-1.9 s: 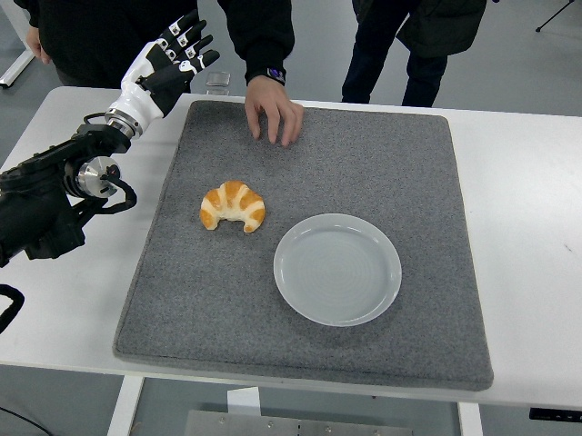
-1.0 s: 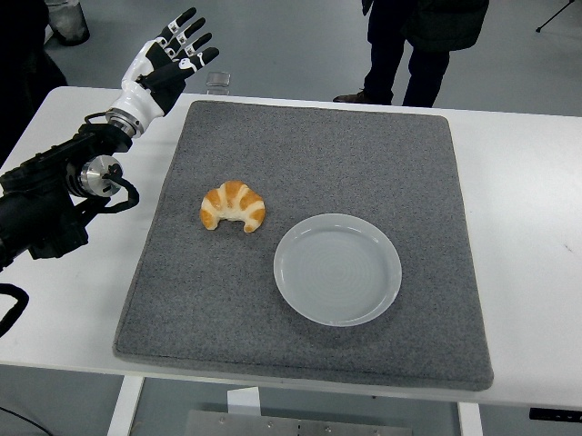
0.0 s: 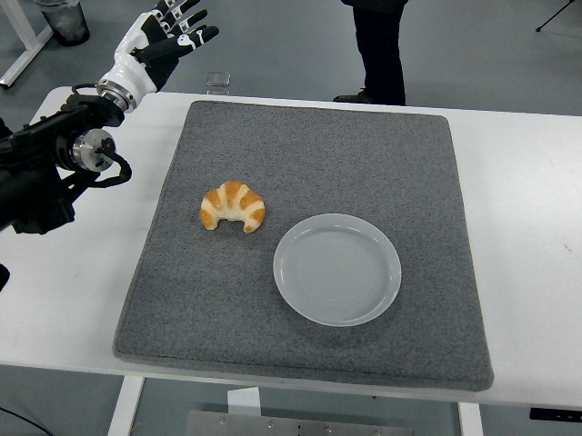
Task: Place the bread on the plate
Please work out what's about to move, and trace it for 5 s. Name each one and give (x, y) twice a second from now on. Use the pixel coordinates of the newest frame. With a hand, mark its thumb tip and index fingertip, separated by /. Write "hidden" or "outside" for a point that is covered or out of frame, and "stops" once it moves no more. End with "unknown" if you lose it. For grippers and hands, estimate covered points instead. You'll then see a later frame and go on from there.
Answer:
croissant: (233, 204) (233, 204) (233, 204) (233, 204) (233, 204) (233, 204) (233, 204) (235, 200) (234, 192) (217, 165) (162, 96)
black and white robot hand: (218, 30)/(206, 12) (291, 84)/(280, 44) (246, 163)/(275, 92) (234, 202)/(264, 139) (231, 222)/(257, 161) (231, 221)/(256, 159) (243, 223)/(262, 164) (243, 218)/(262, 174) (242, 206)/(258, 176) (227, 176)/(239, 152) (173, 105)/(181, 83)

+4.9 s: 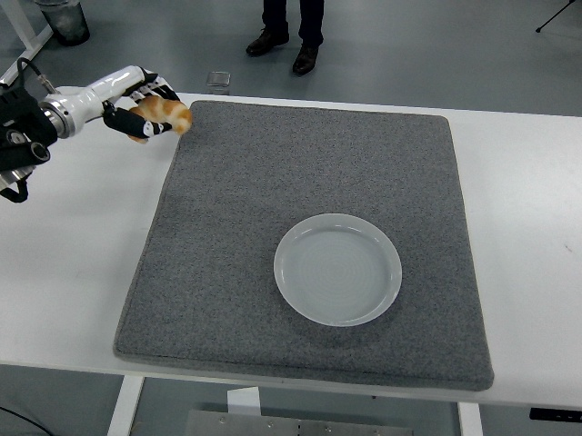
croissant: (161, 116) (169, 2) (320, 63) (358, 172) (354, 228) (345, 253) (336, 259) (335, 257) stops
black and white robot hand: (171, 127)/(179, 101) (183, 4)/(193, 1) (329, 81)/(351, 49) (361, 191)/(393, 170) (356, 244)/(385, 226) (348, 268)/(375, 251) (339, 274)/(365, 258) (339, 272)/(364, 254) (337, 273)/(374, 237) (336, 271)/(383, 213) (342, 220)/(374, 142)

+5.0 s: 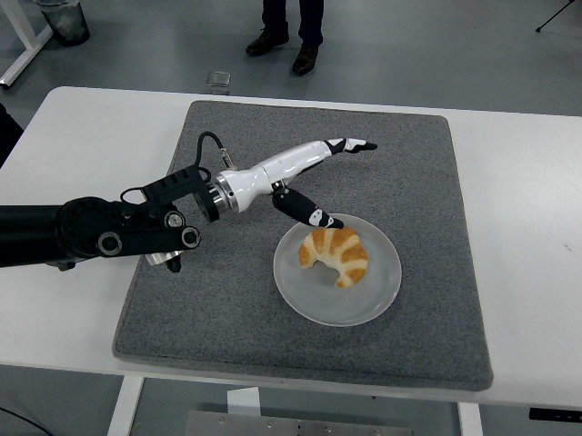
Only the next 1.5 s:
black and white robot hand: (343, 225)/(376, 146) (315, 109)/(314, 42) (260, 49)/(243, 30) (213, 31)/(209, 17)

